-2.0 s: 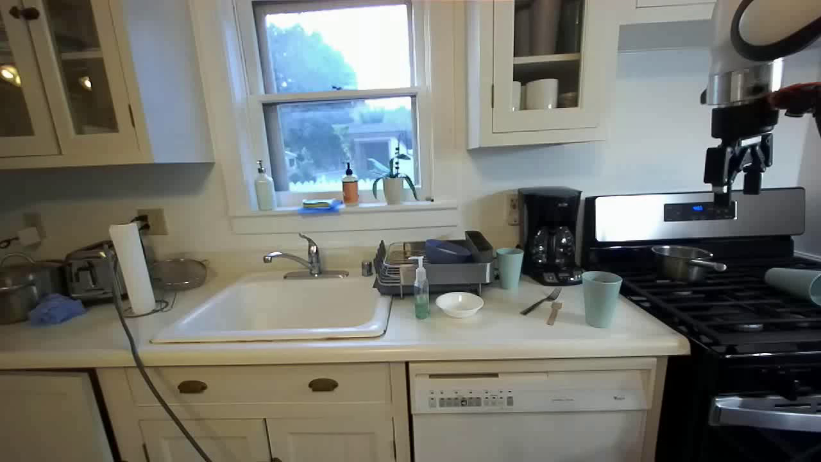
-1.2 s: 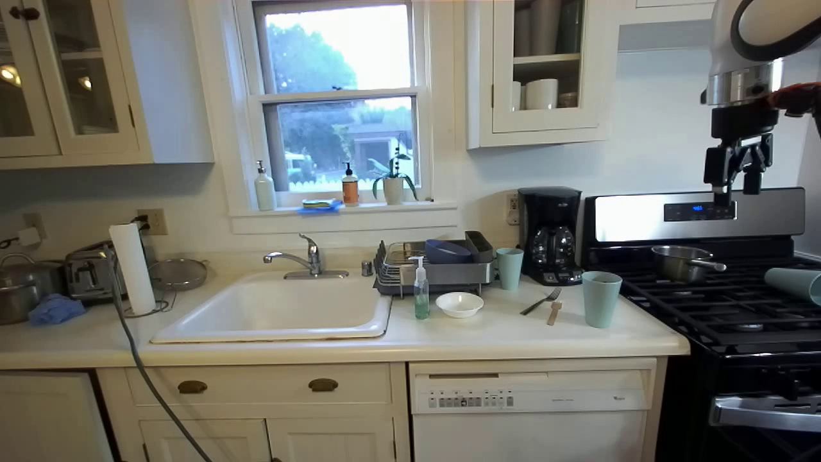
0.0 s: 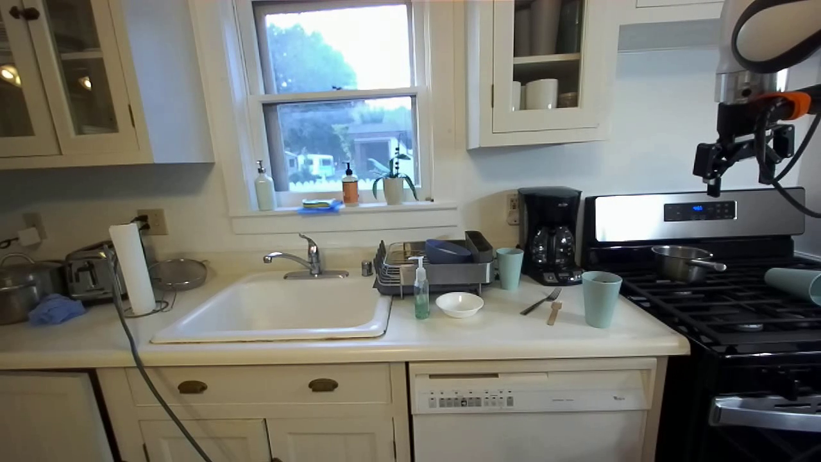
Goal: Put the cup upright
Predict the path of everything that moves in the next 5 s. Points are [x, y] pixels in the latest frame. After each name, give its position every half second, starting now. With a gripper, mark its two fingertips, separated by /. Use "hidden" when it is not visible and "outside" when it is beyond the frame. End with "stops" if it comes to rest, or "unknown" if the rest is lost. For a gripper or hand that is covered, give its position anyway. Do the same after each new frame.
gripper: [764, 183]/[715, 195] [766, 182]/[715, 194] [766, 182]/[715, 194] [766, 182]/[715, 194] [764, 182]/[713, 193] [776, 202]/[722, 203] [783, 218]/[732, 209] [799, 230]/[750, 217] [797, 237]/[749, 223] outside/[776, 246] outside/[789, 258]

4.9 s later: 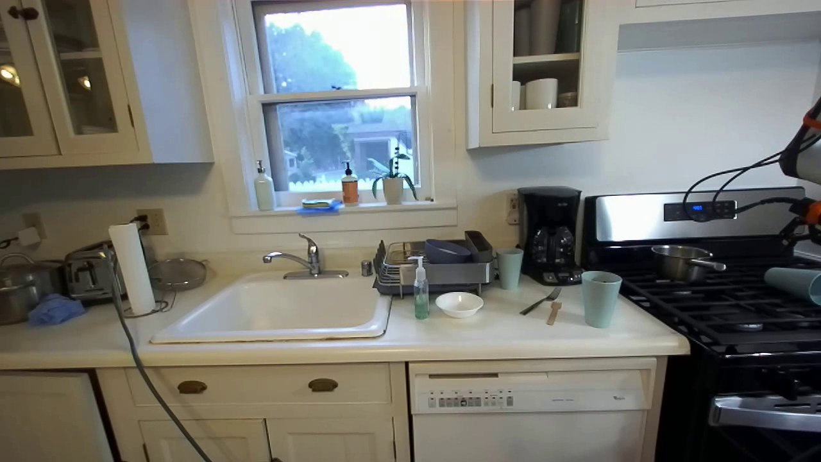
mint green cup: [799, 285] [799, 283] [798, 282] [796, 274] [790, 239] [793, 215] [768, 194] [718, 203] [716, 205] [636, 210] [563, 221]
gripper: outside/[786, 255] outside/[789, 265] [808, 285]/[785, 269] [791, 263]/[787, 260] [785, 225]/[783, 224] [789, 199]/[787, 199] [766, 177]/[764, 177] [705, 188]/[704, 188] [711, 189]/[710, 189] [627, 193]/[626, 194] [554, 210]/[553, 210]

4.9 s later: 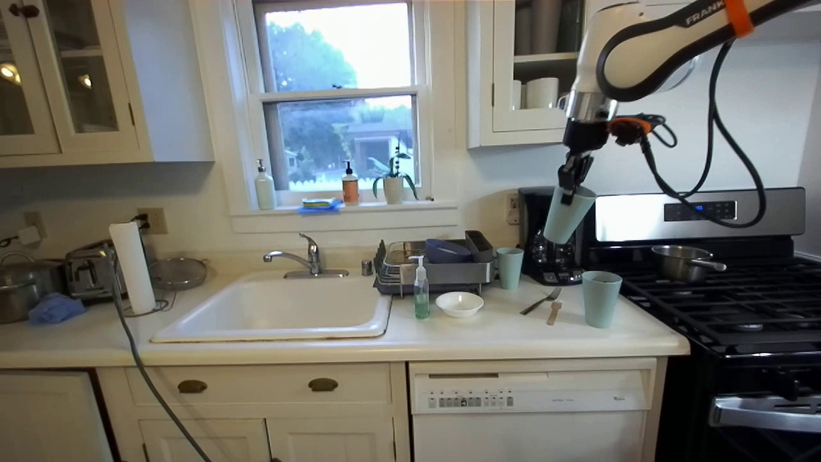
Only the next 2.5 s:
mint green cup: [568, 214] [550, 240] [532, 265] [516, 289] [516, 294] [516, 300]
gripper: [567, 203]/[567, 203] [536, 236]/[536, 236] [519, 261]/[520, 261] [519, 285]/[519, 286] [518, 297]/[519, 298] [507, 271]/[510, 283]

